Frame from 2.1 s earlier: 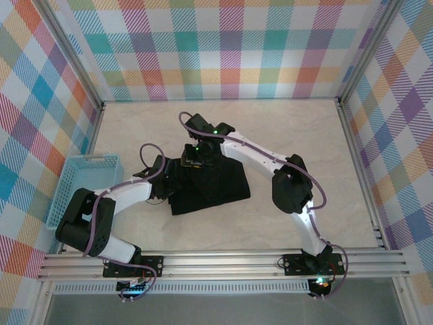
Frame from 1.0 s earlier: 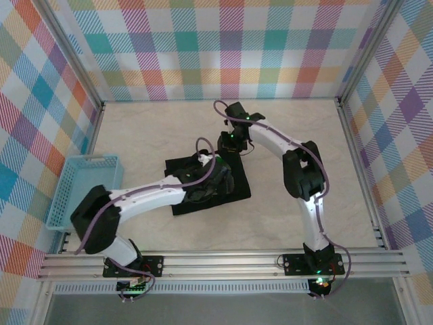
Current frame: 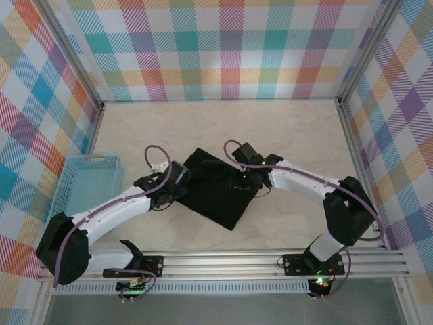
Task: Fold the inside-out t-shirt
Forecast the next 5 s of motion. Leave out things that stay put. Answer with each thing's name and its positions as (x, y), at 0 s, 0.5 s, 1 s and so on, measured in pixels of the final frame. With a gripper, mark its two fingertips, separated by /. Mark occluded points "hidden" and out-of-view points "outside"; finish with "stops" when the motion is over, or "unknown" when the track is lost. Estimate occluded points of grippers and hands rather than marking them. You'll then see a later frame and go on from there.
robot's left gripper: (169, 189)/(180, 185) (181, 197)/(192, 193) (178, 205)/(189, 201) (180, 186)/(192, 182) (166, 184)/(175, 179) (176, 167)/(186, 163) (179, 180)/(191, 176) (189, 197)/(201, 193) (168, 186)/(182, 179) (172, 184)/(185, 176) (173, 184)/(183, 179)
robot's right gripper: (235, 184)/(242, 184) (214, 171)/(220, 170) (197, 145)/(203, 144) (206, 138)/(216, 136) (235, 177)/(245, 177) (238, 206)/(249, 206) (218, 158)/(226, 158) (208, 145)/(214, 144) (213, 139)/(227, 137) (215, 153)/(231, 150) (216, 158)/(228, 156)

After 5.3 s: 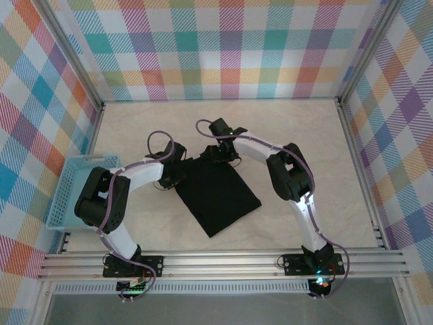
black t-shirt: (216, 191) (214, 168) (211, 145) (211, 134) (222, 170) (225, 181) stops
robot's left gripper: (175, 184)/(181, 180) (183, 177)/(183, 177) (183, 152)/(183, 152) (191, 140)/(191, 140) (206, 195)/(206, 195) (195, 176)/(196, 176) (190, 175)/(194, 173) (181, 173)/(196, 168) (195, 191)/(201, 189) (179, 181)/(195, 174) (193, 180)/(205, 174)
robot's right gripper: (216, 160)/(223, 159) (227, 168)/(228, 168) (232, 141)/(233, 142) (237, 129)/(238, 129) (251, 177)/(252, 178) (248, 165)/(249, 165) (243, 164)/(246, 164) (247, 164)/(259, 165) (253, 188)/(259, 189) (243, 162)/(261, 164) (240, 171)/(257, 174)

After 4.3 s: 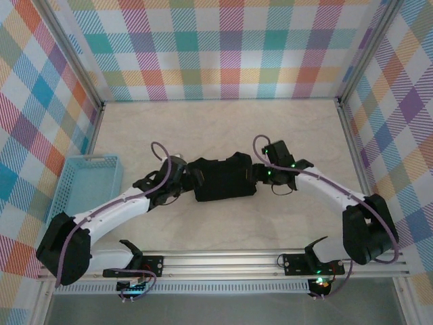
black t-shirt: (223, 178) (223, 178) (223, 178) (220, 175) (202, 160) (202, 160) (176, 143) (155, 131) (148, 128) stops
robot's left gripper: (183, 182)/(198, 177) (189, 180)/(204, 173) (191, 179)/(205, 172) (159, 173)/(178, 163) (143, 176)/(165, 164) (194, 166)/(217, 164) (175, 153)/(196, 153) (144, 137)/(163, 134) (133, 141)/(157, 136) (133, 170)/(157, 167) (133, 164)/(156, 161)
robot's right gripper: (250, 175)/(265, 177) (239, 169)/(258, 172) (247, 167)/(266, 170) (223, 191)/(244, 185) (199, 172)/(220, 169) (249, 165)/(272, 166) (268, 174)/(292, 178) (272, 177)/(297, 180) (288, 165)/(314, 171) (285, 164)/(309, 165) (285, 157)/(308, 156)

